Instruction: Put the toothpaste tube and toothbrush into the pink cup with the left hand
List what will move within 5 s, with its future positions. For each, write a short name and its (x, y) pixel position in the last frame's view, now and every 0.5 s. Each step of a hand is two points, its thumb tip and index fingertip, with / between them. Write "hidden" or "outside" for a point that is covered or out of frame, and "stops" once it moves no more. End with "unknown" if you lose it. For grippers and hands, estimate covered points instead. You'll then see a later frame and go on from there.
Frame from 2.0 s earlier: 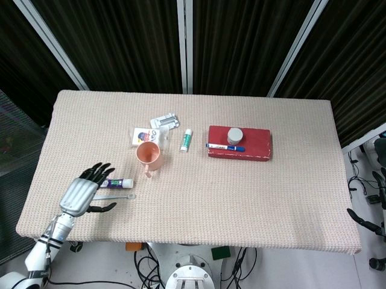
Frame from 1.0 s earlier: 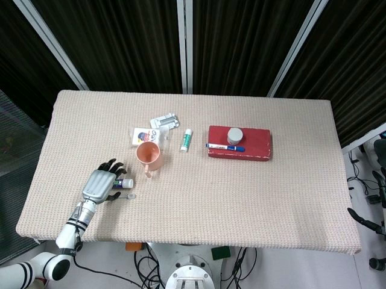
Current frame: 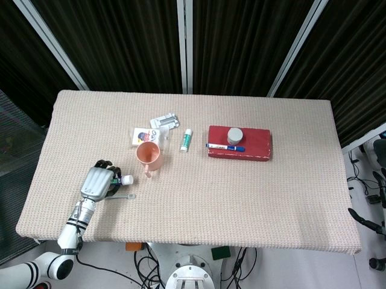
purple toothpaste tube with white cap: (113, 182) (108, 159) (131, 139) (148, 139) (149, 144) (149, 151) (150, 153) (151, 154) (156, 157) stops
pink cup: (150, 157) (150, 157) (150, 157) (150, 157) (150, 157) (150, 157) (151, 159) (153, 164) stops
left robot hand: (119, 185)/(119, 176) (113, 161)/(109, 150) (130, 141)/(124, 127) (146, 140)/(140, 126) (148, 144)/(141, 131) (148, 152)/(145, 137) (148, 154)/(144, 140) (146, 153)/(143, 140) (148, 154)/(152, 142) (142, 151)/(145, 133) (115, 177)/(113, 149)

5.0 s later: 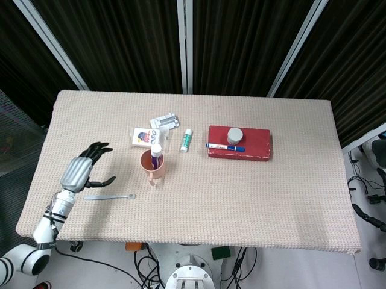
white toothbrush: (110, 197) (110, 197) (110, 197) (110, 197) (111, 197) (110, 186) (115, 157) (140, 142) (147, 149) (148, 152) (153, 166)
left robot hand: (115, 177)/(113, 149) (107, 208)/(115, 187) (106, 202)/(111, 190) (107, 200)/(111, 192) (107, 199)/(109, 194) (107, 189)/(108, 183) (116, 162)/(115, 155) (142, 148)/(141, 141) (150, 154)/(147, 146) (150, 157)/(147, 149) (148, 158)/(150, 144)

